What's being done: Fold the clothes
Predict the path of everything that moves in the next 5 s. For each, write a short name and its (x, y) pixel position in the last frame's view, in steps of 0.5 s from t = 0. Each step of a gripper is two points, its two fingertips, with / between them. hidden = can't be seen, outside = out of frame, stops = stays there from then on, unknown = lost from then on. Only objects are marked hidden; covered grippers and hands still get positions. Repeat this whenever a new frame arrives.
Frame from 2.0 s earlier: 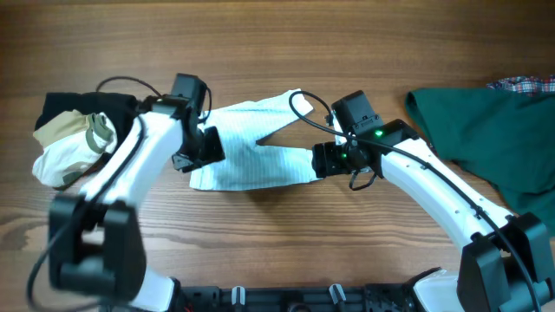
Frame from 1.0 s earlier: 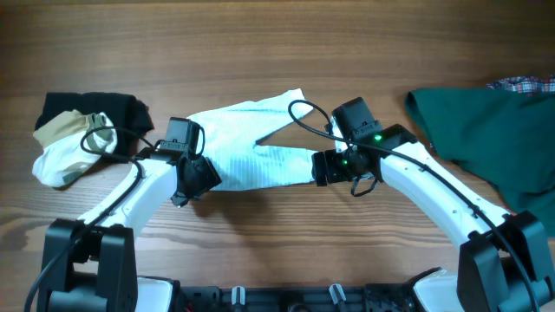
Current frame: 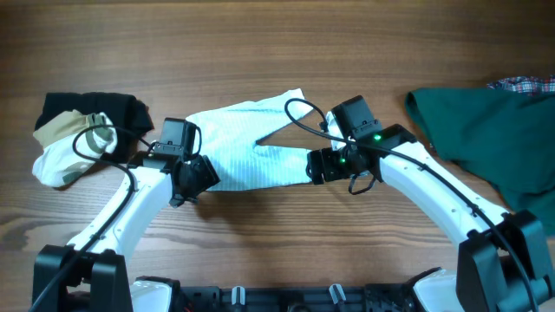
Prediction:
light blue striped baby pants: (247, 146) (247, 146) (247, 146) (247, 146) (247, 146) (247, 146) (247, 146) (250, 152) (251, 160) (247, 161) (245, 160)
robot's left gripper: (187, 192)/(211, 178) (186, 191)/(211, 177) (192, 188)/(210, 177) (193, 186)/(209, 177) (192, 186)/(211, 176) (192, 186)/(211, 175) (197, 183)/(205, 179) (200, 191)/(200, 191) (200, 183)/(200, 183) (197, 199)/(201, 197) (198, 199)/(203, 197)
robot's right gripper: (308, 172)/(342, 166) (305, 180)/(335, 177) (309, 181)/(325, 179) (313, 175)/(314, 175) (303, 180)/(327, 175) (309, 179)/(318, 177) (313, 178)/(314, 178) (322, 182)/(322, 182) (322, 184)/(322, 184) (310, 164)/(311, 163) (299, 144)/(300, 144)

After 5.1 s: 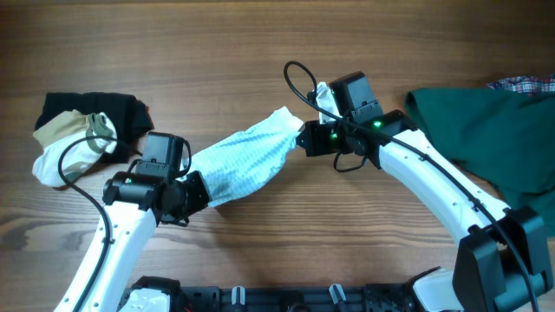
robot's left gripper: (199, 202)/(205, 199) (207, 199)/(208, 199) (209, 195)/(215, 189) (207, 201)/(217, 192) (234, 206)/(249, 209) (232, 206)/(242, 212) (244, 213)/(260, 227) (251, 219)/(252, 220) (253, 212)/(253, 212) (239, 203)/(239, 203) (222, 178)/(222, 178)
robot's right gripper: (298, 141)/(299, 141) (297, 138)/(298, 138) (294, 130)/(295, 130) (294, 131)/(295, 131) (294, 132)/(295, 132) (294, 133)/(295, 133) (295, 134)/(296, 134) (295, 134)/(296, 134) (305, 140)/(305, 140) (301, 128)/(302, 128) (292, 125)/(293, 126)

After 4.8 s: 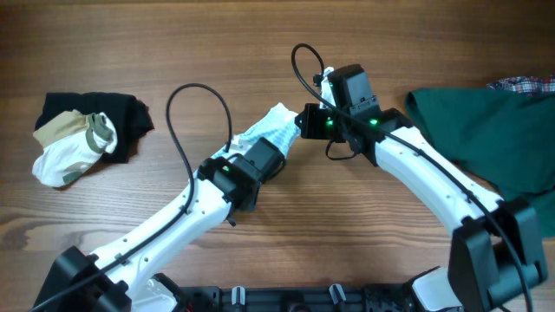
robot's left gripper: (228, 188)/(228, 188) (209, 170)/(209, 170) (204, 173)/(204, 173) (204, 173)/(204, 173) (204, 173)/(204, 173) (223, 154)/(223, 154) (239, 162)/(239, 162) (239, 162)/(239, 162) (243, 165)/(244, 165) (252, 158)/(252, 158) (256, 161)/(256, 161)
robot's right gripper: (296, 121)/(298, 121) (289, 123)/(290, 123) (286, 113)/(286, 113) (282, 114)/(283, 114) (276, 101)/(296, 107) (301, 127)/(301, 127) (285, 136)/(286, 136) (264, 136)/(265, 136) (260, 119)/(260, 119) (278, 134)/(278, 134) (285, 129)/(285, 129)

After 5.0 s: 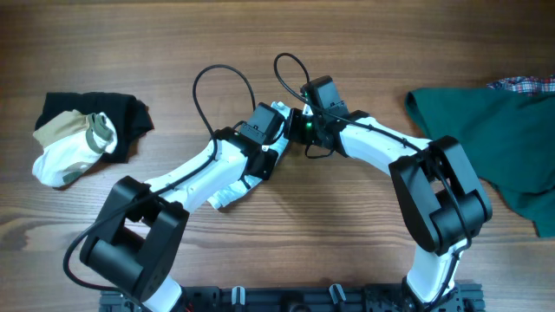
light blue striped baby pants: (249, 157) (245, 156) (245, 156) (245, 157) (244, 156) (249, 159) (254, 162) (258, 165) (259, 166) (259, 169) (263, 177)
robot's left gripper: (256, 161)/(256, 161) (229, 151)/(230, 151) (231, 156)/(234, 157) (223, 185)/(224, 185) (208, 178)/(214, 175) (212, 198)/(216, 195) (211, 195)/(217, 192) (210, 195)/(218, 191) (210, 191)/(220, 185) (209, 191)/(221, 184) (204, 188)/(223, 179)
robot's right gripper: (285, 129)/(285, 129) (287, 134)/(288, 134) (289, 136)/(289, 136) (289, 136)/(289, 136) (289, 136)/(289, 136) (289, 136)/(289, 136) (296, 140)/(296, 140) (313, 156)/(316, 157) (309, 124)/(313, 124) (315, 146)/(315, 146) (322, 177)/(324, 177)

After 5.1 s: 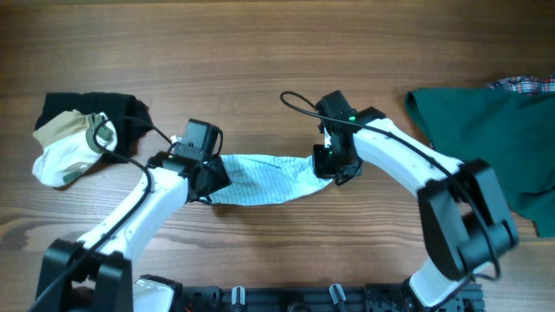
light blue striped baby pants: (264, 179) (264, 179) (265, 179) (266, 179) (291, 177) (301, 169) (293, 173) (287, 175) (283, 177) (285, 179) (287, 180)
robot's left gripper: (202, 185)/(222, 176) (190, 185)/(216, 171) (191, 184)/(217, 170) (191, 184)/(217, 170) (191, 184)/(217, 170) (191, 182)/(217, 168) (191, 182)/(217, 168) (191, 182)/(217, 168) (193, 180)/(220, 166) (193, 180)/(220, 165) (223, 166)/(253, 160)
robot's right gripper: (320, 174)/(325, 174) (314, 154)/(344, 154) (313, 171)/(339, 170) (320, 177)/(321, 177) (357, 160)/(357, 160) (335, 150)/(336, 150) (287, 168)/(288, 167) (272, 180)/(281, 176) (295, 149)/(298, 149) (303, 191)/(303, 191) (286, 166)/(307, 162)

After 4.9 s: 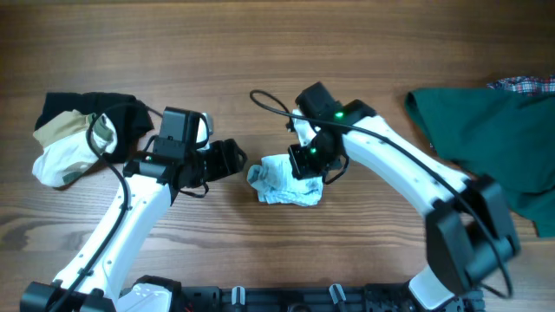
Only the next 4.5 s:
light blue striped baby pants: (286, 180) (290, 179) (291, 180) (294, 179) (287, 173) (279, 166) (274, 161) (279, 162) (283, 162) (291, 165)
robot's left gripper: (215, 169)/(244, 158) (249, 178)/(277, 180) (262, 180)/(284, 179) (272, 181)/(272, 181) (259, 157)/(259, 157) (244, 168)/(256, 165) (230, 170)/(254, 164) (235, 179)/(260, 169) (261, 169)/(277, 159) (279, 173)/(281, 173)
robot's right gripper: (294, 176)/(295, 175) (304, 147)/(334, 144) (306, 148)/(335, 146) (308, 148)/(336, 145) (313, 149)/(343, 147) (309, 147)/(341, 144) (290, 161)/(290, 161) stops

